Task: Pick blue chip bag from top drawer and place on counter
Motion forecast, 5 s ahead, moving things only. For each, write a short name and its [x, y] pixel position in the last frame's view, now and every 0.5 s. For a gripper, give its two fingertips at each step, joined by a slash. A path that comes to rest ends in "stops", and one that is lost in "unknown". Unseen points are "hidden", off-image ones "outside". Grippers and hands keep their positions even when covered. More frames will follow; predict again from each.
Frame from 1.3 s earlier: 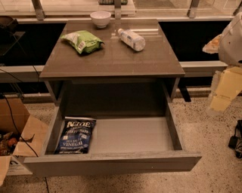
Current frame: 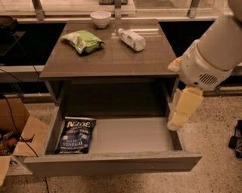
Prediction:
robot gripper: [172, 128]/[169, 67] [163, 130]/[158, 72] [160, 131]/[154, 73] [144, 132]/[139, 75] [129, 132]/[127, 78] [118, 131]/[117, 82] [115, 130]/[112, 85] [110, 133]/[106, 89] [103, 138]/[97, 96] [93, 144]/[89, 104] [86, 149]/[83, 111]

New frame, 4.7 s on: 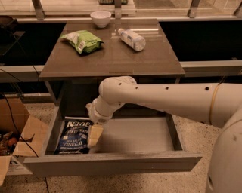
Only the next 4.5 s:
blue chip bag: [76, 136] [75, 136] [70, 136] [69, 136] [70, 134] [82, 113] [94, 90] [103, 69] [107, 55] [109, 53]
robot gripper: [90, 147]/[87, 106] [84, 151]/[81, 114] [77, 149]/[75, 123] [76, 143]/[74, 124] [78, 137]/[77, 123] [92, 115]/[93, 102] [104, 93]/[106, 80] [112, 72]/[115, 59] [115, 57]/[118, 46] [117, 55]/[119, 45]

